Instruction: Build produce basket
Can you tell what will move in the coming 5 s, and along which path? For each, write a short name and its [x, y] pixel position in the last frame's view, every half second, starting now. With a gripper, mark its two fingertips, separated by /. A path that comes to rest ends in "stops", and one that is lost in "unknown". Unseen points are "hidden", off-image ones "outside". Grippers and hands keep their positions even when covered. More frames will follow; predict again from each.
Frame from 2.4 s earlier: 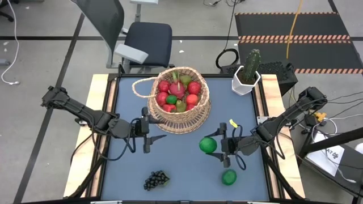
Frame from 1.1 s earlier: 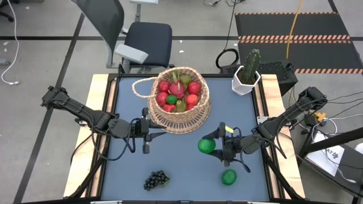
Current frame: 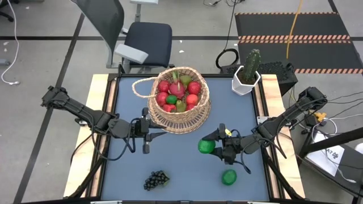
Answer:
green lime: [206, 146] [207, 145] [207, 145] [207, 145] [207, 145] [206, 144] [204, 137] [196, 114] [188, 94] [183, 88] [179, 83]
robot's right gripper: [205, 151]/[203, 139] [205, 152]/[203, 138] [204, 153]/[203, 138] [204, 153]/[204, 138] [204, 153]/[203, 137] [204, 153]/[203, 137] [202, 148]/[202, 132] [194, 118]/[198, 103] [175, 96]/[180, 82] [168, 82]/[172, 70] [178, 91]/[180, 79]

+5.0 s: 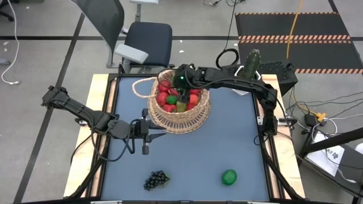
green lime: [179, 83] hidden hidden hidden hidden [189, 93] stops
office chair: [132, 37] [132, 37] [132, 37] [132, 37] [132, 37] [136, 34] [145, 27] [166, 16] [188, 9] [219, 8] [247, 8]
robot's right gripper: [178, 91]/[180, 79] [185, 97]/[184, 86] [188, 98]/[186, 87] [187, 100]/[185, 87] [187, 98]/[185, 84] [190, 98]/[191, 80] [206, 125]/[205, 107] [224, 155]/[221, 136] [229, 177]/[223, 158] [233, 183]/[228, 165] [235, 184]/[230, 166]

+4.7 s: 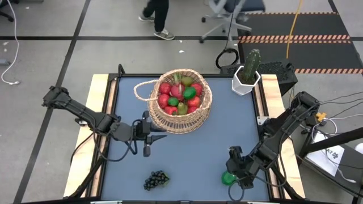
green lime: [229, 177] [229, 177] [229, 177] [228, 178] [228, 178] [228, 178] [228, 178] [227, 178] [227, 178] [223, 178] [218, 175]
office chair: [234, 7] [255, 8] [276, 9] [291, 9] [295, 10] [299, 10] [307, 9] [314, 8] [329, 5] hidden hidden
robot's right gripper: [233, 181]/[229, 164] [234, 186]/[229, 169] [233, 187]/[227, 170] [232, 186]/[226, 169] [233, 186]/[226, 170] [232, 185]/[226, 172] [232, 184]/[226, 172] [232, 184]/[226, 172] [231, 184]/[226, 172] [229, 187]/[224, 174] [220, 182]/[216, 169]

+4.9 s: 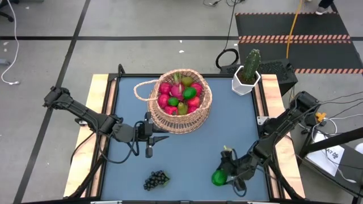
green lime: [220, 177] [213, 165] [209, 157] [207, 156] [205, 156] [204, 157] [201, 159] stops
robot's left gripper: [169, 132]/[169, 137] [168, 135]/[168, 139] [177, 135]/[177, 150] [186, 138]/[185, 154] [191, 141]/[189, 160] [199, 150]/[195, 165] [205, 154]/[199, 167] stops
robot's right gripper: [222, 185]/[217, 172] [215, 172]/[211, 159] [210, 163]/[208, 151] [209, 163]/[207, 150] [209, 162]/[207, 150] [206, 162]/[204, 150] [202, 165]/[200, 154] stops

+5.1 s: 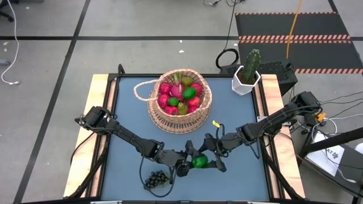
green lime: [200, 160] [200, 163] [200, 160] [195, 148] [185, 129] [179, 104] [178, 94] [176, 84] [176, 81] [178, 88] [180, 96]
robot's left gripper: [204, 157]/[199, 166] [204, 159]/[200, 168] [203, 160]/[203, 169] [196, 142]/[201, 154] [185, 123]/[191, 139] [176, 91]/[183, 105] [176, 87]/[184, 101] [173, 77]/[181, 89] [176, 76]/[182, 87] [176, 81]/[182, 92] [182, 93]/[185, 104]
robot's right gripper: [201, 167]/[197, 154] [203, 170]/[198, 156] [209, 170]/[203, 156] [217, 169]/[210, 155] [223, 172]/[215, 157] [221, 170]/[214, 155] [220, 168]/[212, 153] [217, 164]/[210, 148] stops

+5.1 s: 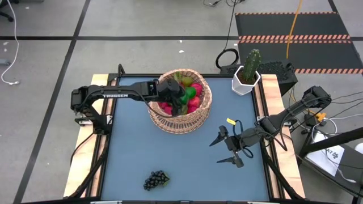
green lime: [181, 97] [181, 111] stops
robot's left gripper: [181, 93]/[185, 104] [182, 95]/[185, 108] [173, 101]/[176, 113] [168, 125]/[169, 139] [163, 135]/[164, 148] [162, 136]/[163, 149] [159, 139]/[160, 153] stops
robot's right gripper: [216, 162]/[210, 146] [216, 162]/[210, 146] [215, 160]/[210, 144] [214, 160]/[209, 144] [202, 167]/[197, 151] [178, 173]/[176, 157] [166, 177]/[163, 162] [166, 180]/[162, 167] stops

